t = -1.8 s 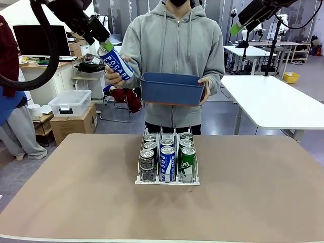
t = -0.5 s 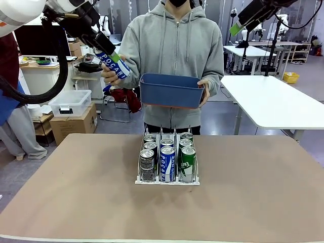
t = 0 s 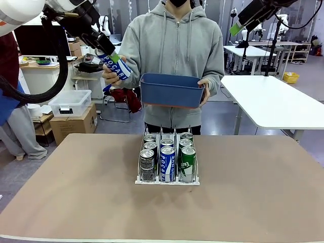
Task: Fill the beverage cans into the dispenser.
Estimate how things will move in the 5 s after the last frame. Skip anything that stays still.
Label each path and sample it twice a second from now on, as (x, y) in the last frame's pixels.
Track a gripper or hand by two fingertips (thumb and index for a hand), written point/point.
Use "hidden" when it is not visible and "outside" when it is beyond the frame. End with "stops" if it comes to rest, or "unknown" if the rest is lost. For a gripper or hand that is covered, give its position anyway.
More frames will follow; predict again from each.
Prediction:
blue Pocari Sweat can: (114, 63) (114, 63) (114, 63) (114, 63) (114, 63) (114, 64) (114, 67) (117, 84) (119, 102) (121, 112) (120, 112)
hand on the left: (125, 59)/(110, 71) (125, 59)/(111, 71) (126, 59)/(111, 71) (126, 59)/(111, 71) (126, 55)/(105, 72) (128, 57)/(106, 78) (136, 84)/(139, 102) (140, 82)/(143, 100) (145, 80)/(147, 99) (148, 79)/(150, 98) (147, 79)/(149, 98)
robot's left gripper: (114, 59)/(110, 57) (115, 59)/(106, 55) (114, 58)/(104, 54) (115, 59)/(105, 55) (115, 59)/(105, 55) (115, 59)/(105, 56) (115, 60)/(105, 56) (116, 63)/(107, 59) (122, 94)/(115, 87) (121, 107)/(115, 99) (121, 109)/(116, 101)

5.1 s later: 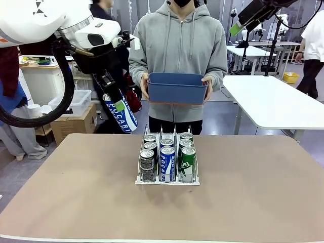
blue Pocari Sweat can: (120, 112) (130, 122) (148, 153) (160, 175) (166, 178) (168, 171) (169, 171) (168, 167) (167, 165) (167, 161) (167, 157)
blue Pocari Sweat can: (168, 164) (168, 164) (168, 164) (168, 164) (168, 164) (168, 164) (168, 164) hidden hidden (166, 157) (165, 155)
robot's left gripper: (121, 109)/(116, 101) (131, 118)/(125, 110) (151, 149)/(145, 139) (163, 176)/(158, 164) (170, 178)/(165, 165) (171, 172)/(166, 159) (173, 171)/(167, 159) (173, 166)/(165, 155) (172, 166)/(164, 154) (174, 162)/(166, 151) (174, 156)/(165, 147)

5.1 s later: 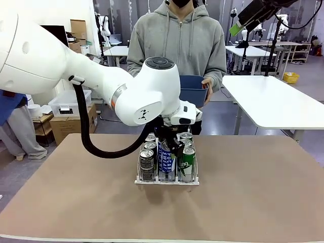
blue Pocari Sweat can: (167, 156) (167, 160) (168, 164) stops
robot's left gripper: (173, 155)/(165, 146) (172, 160)/(163, 152) (174, 162)/(164, 153) (173, 151)/(158, 139) (173, 145)/(157, 132) (174, 146)/(157, 134) (171, 132)/(155, 122) (129, 82)/(117, 79) (116, 41)/(110, 44) (100, 16)/(96, 18) (104, 17)/(97, 13)

